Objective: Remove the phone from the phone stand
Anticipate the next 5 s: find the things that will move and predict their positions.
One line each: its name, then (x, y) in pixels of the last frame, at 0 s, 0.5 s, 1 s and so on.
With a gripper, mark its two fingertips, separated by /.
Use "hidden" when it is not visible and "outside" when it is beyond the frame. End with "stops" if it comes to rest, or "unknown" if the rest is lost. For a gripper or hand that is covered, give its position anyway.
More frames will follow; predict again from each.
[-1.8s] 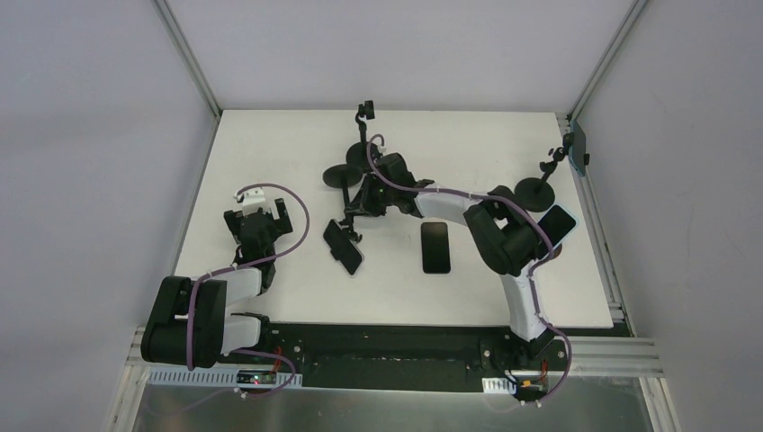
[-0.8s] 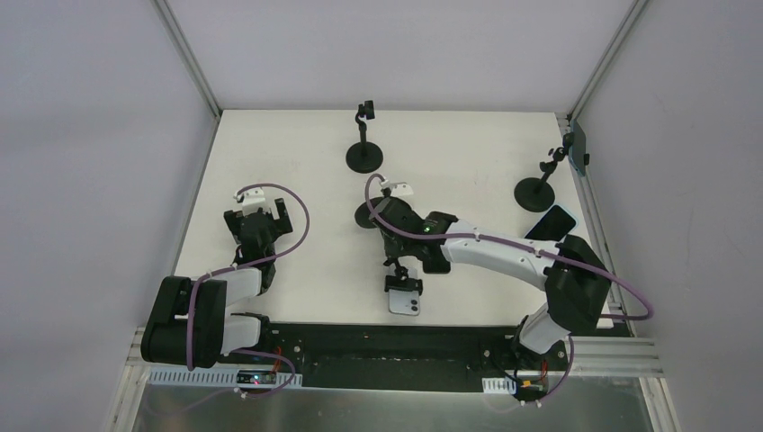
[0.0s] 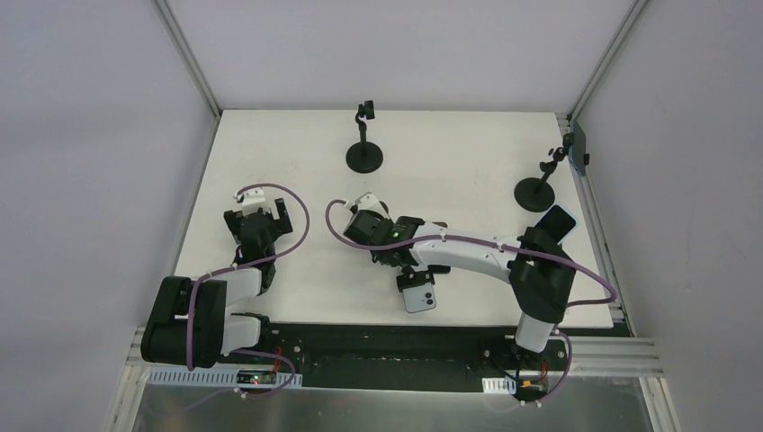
light blue phone: (416, 286) (402, 292) (357, 293) (347, 294) (347, 294) (347, 294) (339, 291) (336, 290) (334, 289) (322, 282) (310, 275)
black phone stand with round base: (389, 245) (383, 247) (354, 241) (348, 240) (348, 240) (348, 240) (340, 239) (336, 237) (337, 238) (344, 245) (351, 252)
robot's left gripper: (245, 217)/(277, 210) (245, 217)/(277, 210) (245, 217)/(277, 210) (244, 217)/(277, 209) (241, 201)/(275, 187) (239, 230)/(276, 221) (226, 247)/(265, 240) (222, 255)/(262, 247) (221, 255)/(260, 247) (221, 255)/(260, 247) (207, 250)/(249, 243)
robot's right gripper: (390, 247)/(393, 245) (382, 251)/(385, 250) (354, 238)/(361, 237) (367, 247)/(385, 244) (365, 249)/(381, 239) (365, 273)/(361, 251) (357, 259)/(344, 241) (353, 252)/(339, 235) (344, 252)/(330, 235) (336, 249)/(331, 243) (345, 256)/(343, 252)

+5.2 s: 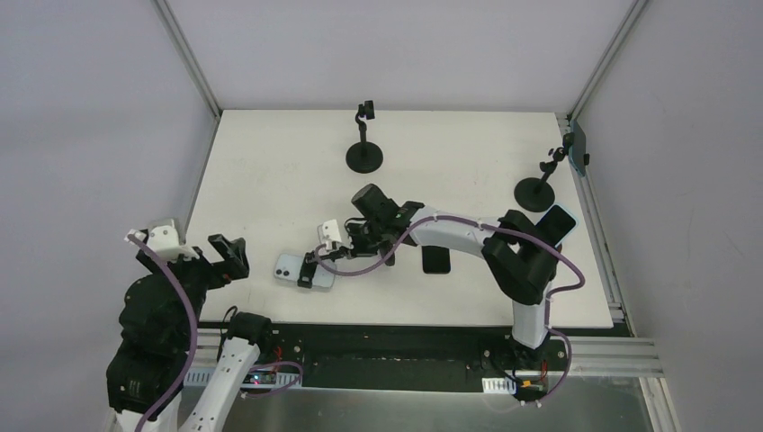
light blue phone: (305, 272) (302, 206) (314, 170) (304, 184) (300, 197) (300, 207) (316, 206) (339, 206) (360, 224) (375, 243) (381, 246)
black phone stand with round base: (354, 254) (351, 226) (356, 213) (354, 226) (356, 236) (357, 244) (364, 250) (373, 259) (375, 270) (378, 280) (378, 280)
robot's left gripper: (196, 244)/(240, 237) (215, 230)/(258, 231) (265, 215)/(298, 216) (287, 189)/(313, 189) (293, 189)/(312, 189) (305, 185)/(307, 185) (329, 182)/(331, 183) (356, 188)/(358, 190) (377, 223)/(376, 226) (394, 246)/(393, 249) (409, 228)/(395, 267)
robot's right gripper: (347, 255)/(346, 251) (343, 224)/(345, 220) (349, 204)/(353, 200) (345, 216)/(348, 212) (344, 227)/(347, 223) (341, 238)/(344, 233) (346, 240)/(353, 229) (367, 251)/(382, 224) (398, 277)/(411, 249) (400, 278)/(413, 253) (406, 281)/(419, 257)

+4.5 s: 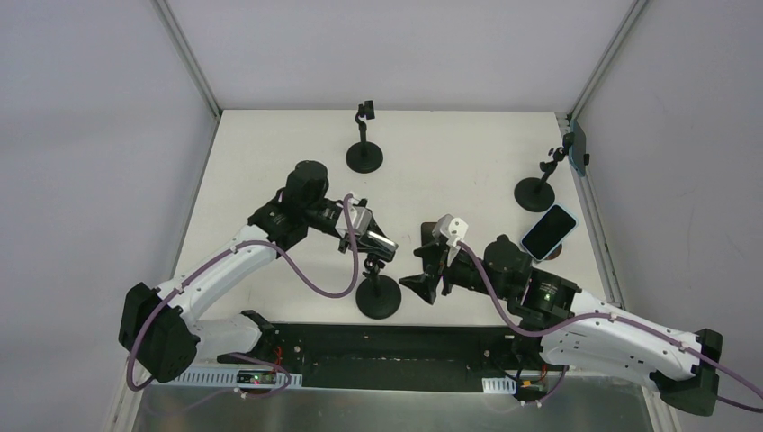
light blue phone: (377, 245) (381, 246) (386, 247) (386, 247) (386, 247) (388, 246) (391, 243) (394, 244) (396, 247) (398, 251) (396, 259)
robot's left gripper: (395, 246)/(394, 249) (409, 227)/(396, 268) (396, 211)/(390, 257) (330, 199)/(353, 235) (327, 240)/(345, 260) (355, 256)/(371, 285) (361, 240)/(384, 267) (385, 255)/(393, 267) (390, 261)/(394, 267) stops
robot's right gripper: (400, 279)/(413, 253) (406, 281)/(420, 256) (407, 279)/(422, 255) (401, 254)/(417, 226) (390, 247)/(402, 224) (384, 247)/(387, 240) (391, 239)/(392, 239) (401, 242)/(402, 241) (403, 243)/(404, 243) (402, 243)/(403, 243) (389, 243)/(417, 236)

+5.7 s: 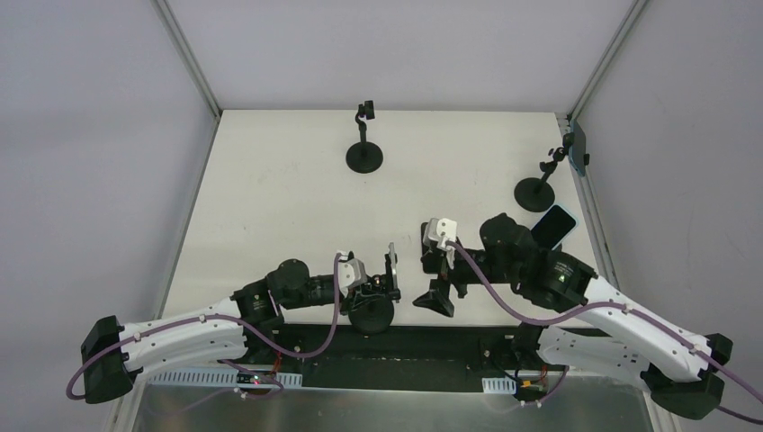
light blue phone: (392, 271) (396, 272) (398, 272) (395, 270) (392, 265) (394, 264) (395, 263) (390, 260) (385, 258) stops
robot's left gripper: (384, 287)/(385, 292) (388, 290)/(389, 295) (389, 291)/(390, 296) (381, 273)/(388, 311) (385, 267)/(389, 309) (371, 252)/(384, 291) (351, 242)/(370, 278) (370, 252)/(384, 291) (376, 248)/(390, 285) (373, 247)/(391, 281) (371, 251)/(387, 279)
robot's right gripper: (413, 301)/(420, 262) (402, 289)/(395, 248) (396, 289)/(390, 252) (388, 286)/(387, 257) (377, 278)/(385, 251) (377, 278)/(388, 251) (377, 276)/(390, 250) (370, 272)/(383, 247) (365, 269)/(379, 244) (364, 263)/(380, 240) (364, 262)/(381, 241)

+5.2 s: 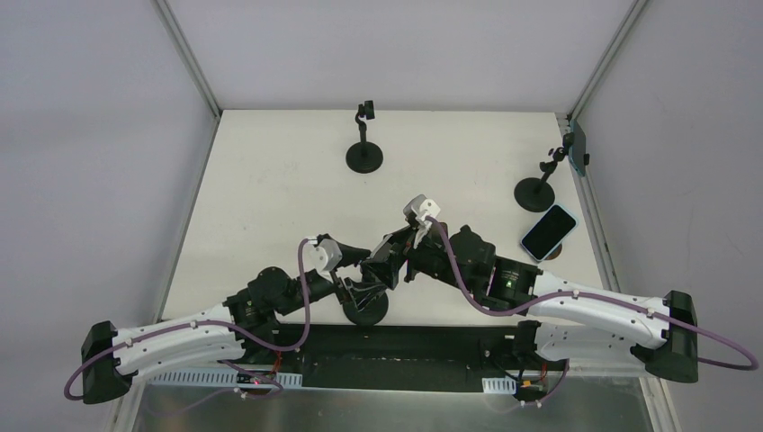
robot's right gripper: (363, 262)/(381, 240) (362, 265)/(379, 243) (362, 264)/(380, 242) (362, 264)/(380, 242) (362, 263)/(381, 245) (362, 261)/(382, 244) (360, 257)/(381, 242) (360, 257)/(381, 242) (367, 245)/(390, 233) (362, 254)/(384, 239) (359, 259)/(379, 242)

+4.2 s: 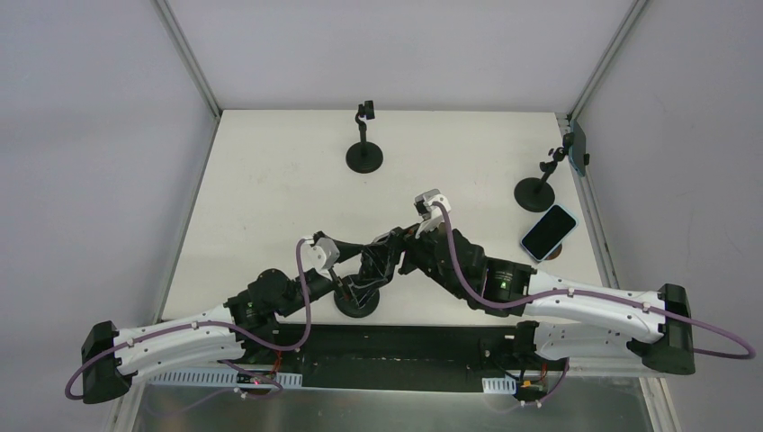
robot's right gripper: (367, 244)/(391, 233) (358, 260)/(378, 243) (361, 259)/(381, 242) (360, 259)/(381, 242) (362, 259)/(382, 242) (362, 261)/(385, 242) (369, 253)/(399, 236) (401, 198)/(438, 202) (435, 228)/(476, 234) (429, 230)/(456, 228) (382, 250)/(407, 232)

